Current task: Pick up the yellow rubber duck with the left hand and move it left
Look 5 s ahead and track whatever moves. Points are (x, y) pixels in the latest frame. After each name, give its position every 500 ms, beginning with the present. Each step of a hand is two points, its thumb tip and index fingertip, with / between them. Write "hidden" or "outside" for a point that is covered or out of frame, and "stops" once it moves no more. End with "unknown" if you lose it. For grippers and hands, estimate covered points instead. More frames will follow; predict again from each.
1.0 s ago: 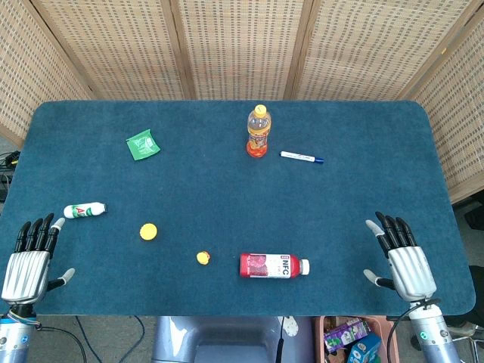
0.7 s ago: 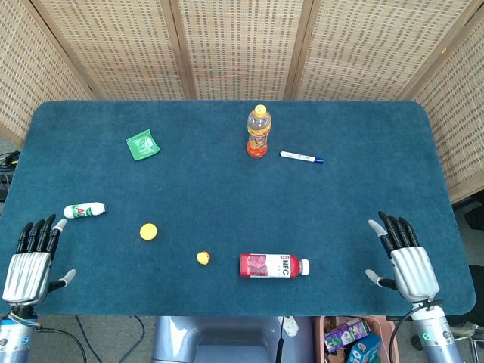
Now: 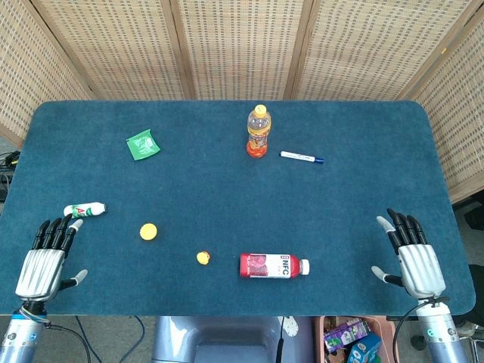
yellow rubber duck: (203, 258) (203, 258) (203, 258) (203, 258) (203, 258) (203, 258) (191, 247) (162, 229) (133, 223) (139, 229) (147, 231)
left robot hand: (86, 271)/(82, 220) (135, 260)/(144, 225) (181, 261)/(192, 237) (193, 264)/(203, 244) (197, 265)/(207, 247) (200, 264)/(207, 253) (188, 253)/(194, 242) (159, 236)/(164, 224) (132, 230)/(135, 217) (137, 236)/(140, 223) (144, 237)/(148, 225)
right robot hand: (373, 268)/(378, 218) (379, 262)/(386, 213) (388, 260)/(398, 211) (391, 259)/(402, 209) (394, 256)/(408, 207) (393, 257)/(406, 207) (395, 256)/(409, 207) (393, 257)/(406, 208) (388, 258)/(399, 209) stops

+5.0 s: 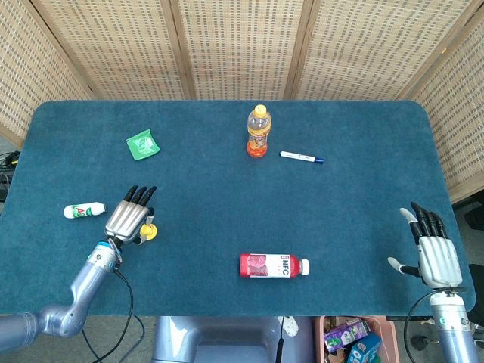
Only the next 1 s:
left robot hand: (144, 237)/(148, 225) (146, 238)/(151, 219) (143, 234)/(154, 198)

